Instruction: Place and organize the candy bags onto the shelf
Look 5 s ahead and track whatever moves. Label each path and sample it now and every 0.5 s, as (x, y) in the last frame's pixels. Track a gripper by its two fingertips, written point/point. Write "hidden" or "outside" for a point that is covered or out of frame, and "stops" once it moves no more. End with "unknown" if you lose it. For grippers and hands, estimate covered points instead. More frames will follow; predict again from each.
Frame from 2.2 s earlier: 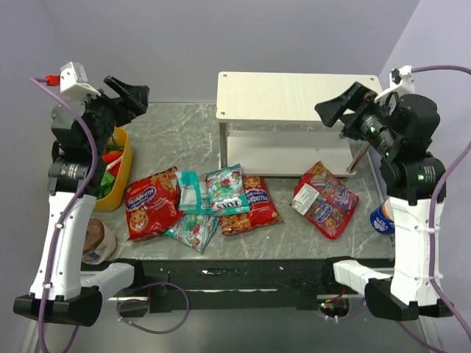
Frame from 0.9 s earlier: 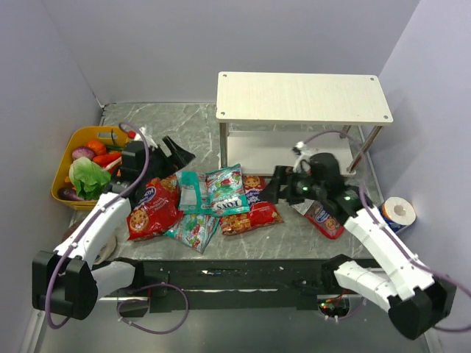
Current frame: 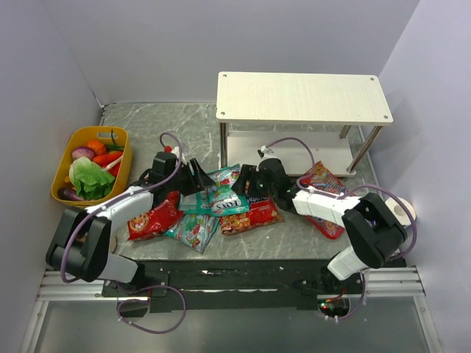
teal Fox's candy bag: (227, 191) (230, 193) (233, 196) (237, 192) (241, 156) (241, 97) (244, 95) (246, 93) stops
robot's left gripper: (204, 188)/(215, 183) (213, 196)/(220, 192) (208, 193)/(217, 189) (181, 168)/(196, 163) (160, 166)/(177, 160) (161, 167)/(178, 161) (165, 171)/(182, 165) (165, 171)/(183, 165) (164, 172)/(183, 166) (159, 161)/(182, 152) (159, 169)/(182, 159)
robot's right gripper: (232, 187)/(248, 188) (232, 187)/(243, 188) (238, 192)/(238, 192) (242, 192)/(242, 192) (250, 156)/(250, 156) (253, 96)/(253, 96) (259, 78)/(259, 78) (257, 87)/(259, 87) (253, 83)/(267, 89) (262, 100)/(282, 102) (224, 186)/(242, 174)

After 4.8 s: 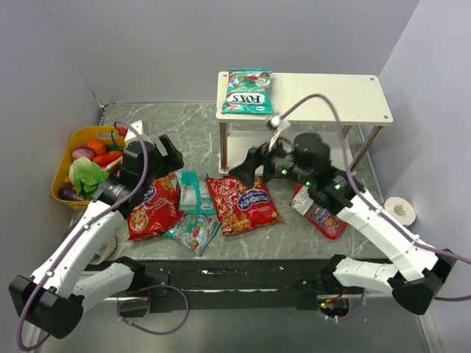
teal Fox's candy bag with white label: (197, 193) (197, 193) (196, 193) (192, 187) (196, 184) (204, 182) (210, 180) (219, 169) (260, 124) (291, 97) (299, 91)
robot's left gripper: (156, 163)/(180, 154) (169, 185)/(187, 178) (182, 193)/(193, 188) (185, 186)/(185, 186) (187, 171)/(187, 171) (199, 177)/(199, 177) (201, 178)/(201, 178) (195, 167)/(202, 175) (184, 152)/(199, 161) (185, 154)/(201, 160) (187, 155)/(203, 160)
robot's right gripper: (230, 170)/(248, 158) (222, 188)/(242, 177) (233, 193)/(253, 186) (234, 193)/(255, 188) (222, 187)/(242, 182) (218, 182)/(235, 176) (222, 177)/(227, 175) (234, 167)/(234, 167) (284, 116)/(284, 116) (308, 88)/(308, 88) (317, 84)/(317, 84)

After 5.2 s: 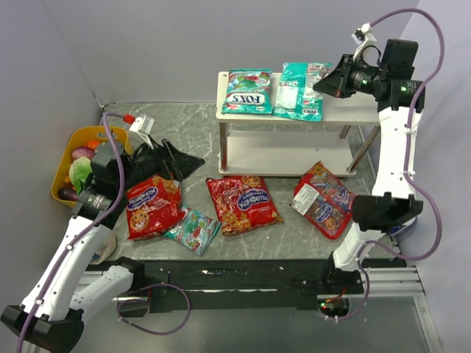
teal Fox's candy bag with white label: (300, 91) (296, 95) (298, 96) (298, 96) (293, 96) (289, 97) stops
robot's left gripper: (187, 155)/(203, 160) (188, 156)/(204, 159) (187, 156)/(204, 159) (185, 156)/(203, 158) (183, 156)/(201, 157) (180, 157)/(199, 157) (174, 159)/(194, 156) (152, 159)/(174, 149) (147, 160)/(169, 150) stops
robot's right gripper: (315, 86)/(315, 86) (307, 91)/(313, 91) (312, 87)/(317, 89) (310, 83)/(314, 84) (303, 90)/(308, 92) (308, 84)/(324, 91) (268, 126)/(290, 119) (213, 218)/(228, 199) (194, 235)/(206, 217) (191, 228)/(200, 217) (195, 227)/(203, 218)

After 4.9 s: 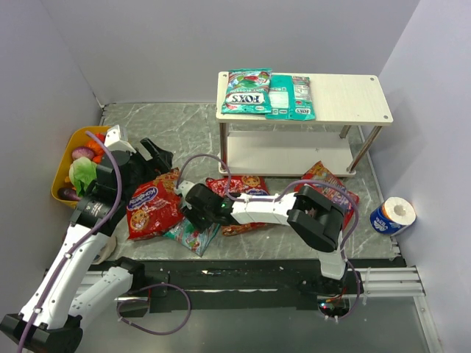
teal Fox's candy bag: (193, 230) (193, 230) (195, 232) (202, 231) (214, 203) (224, 152) (287, 93) (334, 89) (347, 93) (353, 93) (353, 93)
robot's left gripper: (148, 163)/(171, 153) (148, 163)/(171, 153) (148, 165)/(171, 155) (149, 165)/(171, 155) (147, 165)/(169, 154) (134, 164)/(157, 150) (137, 164)/(159, 151) (139, 164)/(161, 151) (141, 164)/(163, 152) stops
robot's right gripper: (195, 226)/(202, 219) (194, 227)/(208, 213) (204, 228)/(210, 223) (215, 226)/(215, 226) (221, 200)/(221, 200) (234, 151)/(234, 151) (309, 94)/(309, 94) (358, 92)/(358, 92) (362, 93)/(362, 93) (368, 94)/(369, 94) (356, 86)/(378, 92)

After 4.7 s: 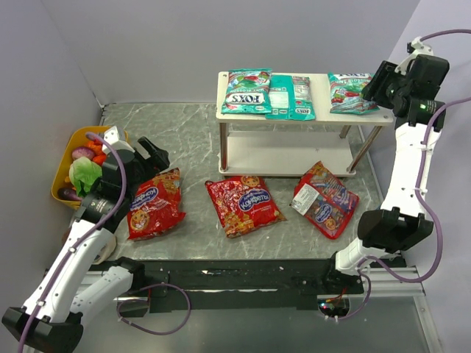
robot's left gripper: (143, 164)/(165, 152) (143, 164)/(165, 152) (143, 164)/(165, 152) (143, 165)/(165, 153) (143, 166)/(165, 153) (143, 166)/(166, 153) (154, 167)/(176, 156) (176, 188)/(196, 178) (192, 195)/(209, 184) (201, 197)/(218, 187) (205, 199)/(221, 190)
robot's right gripper: (364, 90)/(379, 95) (335, 81)/(360, 84) (303, 91)/(323, 93) (306, 92)/(307, 92) (314, 90)/(314, 90) (310, 88)/(325, 90) (291, 119)/(314, 114) (263, 199)/(281, 195) (257, 197)/(276, 198) (242, 210)/(261, 208) (243, 216)/(265, 214)

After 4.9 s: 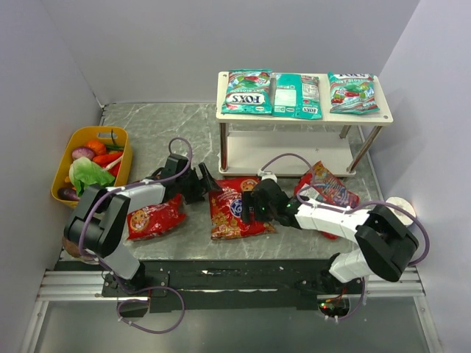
red candy bag with blue logo: (240, 208) (241, 206) (249, 205) (263, 202) (263, 183) (259, 166) (253, 162) (256, 164) (261, 167) stops
robot's left gripper: (204, 198)/(220, 189) (205, 198)/(219, 191) (199, 189)/(214, 182) (187, 181)/(205, 174) (182, 180)/(200, 173) (182, 181)/(200, 174) (183, 182)/(201, 175) (185, 182)/(203, 175) (189, 183)/(207, 176) stops
robot's right gripper: (242, 217)/(264, 214) (243, 216)/(260, 214) (258, 214)/(258, 214) (270, 200)/(270, 200) (270, 180)/(270, 180) (267, 162)/(267, 162) (258, 159)/(258, 159) (265, 169)/(270, 168) (264, 173)/(281, 177) (267, 172)/(282, 183) (274, 165)/(286, 175)

